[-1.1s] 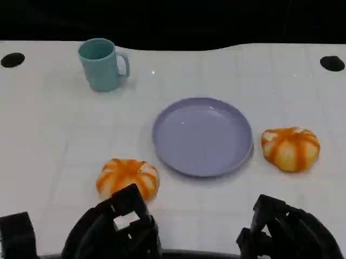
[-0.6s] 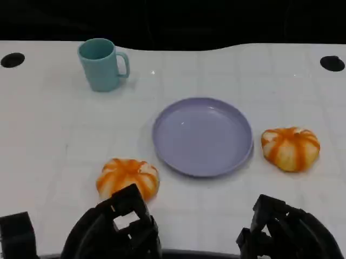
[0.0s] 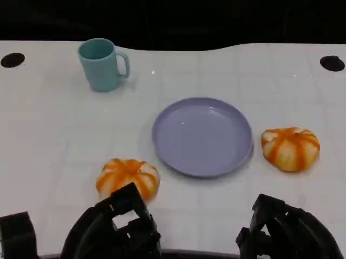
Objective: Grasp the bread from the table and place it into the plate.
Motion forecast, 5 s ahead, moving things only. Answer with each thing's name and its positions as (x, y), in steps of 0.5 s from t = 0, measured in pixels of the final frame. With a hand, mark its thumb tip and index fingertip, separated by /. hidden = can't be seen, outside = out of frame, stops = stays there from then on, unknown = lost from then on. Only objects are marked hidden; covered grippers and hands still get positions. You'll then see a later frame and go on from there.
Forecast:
orange striped bread roll: (128, 181) (128, 181) (129, 184) (128, 184) (127, 183) (127, 180) (126, 177) (125, 176) (122, 169) (115, 150) (135, 119)
left robot hand: (157, 251)/(150, 223) (161, 219)/(165, 180) (151, 219)/(160, 154) (138, 211)/(155, 145) (133, 212)/(149, 163) (130, 204)/(147, 162) (130, 196)/(146, 161) (139, 193)/(146, 162) (138, 189)/(140, 161) (130, 175)/(131, 149) (146, 145)/(150, 119)
right robot hand: (244, 257)/(253, 232) (242, 257)/(249, 231) (239, 257)/(246, 232) (239, 257)/(245, 232) (239, 257)/(245, 233) (239, 258)/(245, 233) (239, 258)/(246, 233) (240, 258)/(247, 233) (243, 257)/(251, 231) (243, 257)/(251, 231) (241, 258)/(248, 232)

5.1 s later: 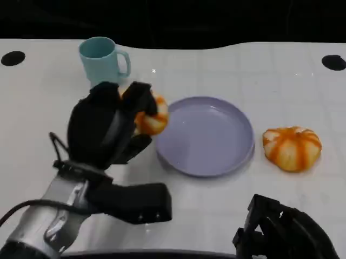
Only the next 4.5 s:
orange striped bread roll: (139, 113) (162, 124) (184, 135) (188, 141) (188, 145) stops
left robot hand: (150, 139)/(154, 113) (165, 147)/(181, 118) (179, 155)/(208, 124) (186, 161)/(207, 118) (190, 166)/(198, 109) (185, 183)/(184, 124) (167, 218)/(159, 176) (155, 242)/(145, 209) (156, 248)/(146, 212) (156, 251)/(146, 214)

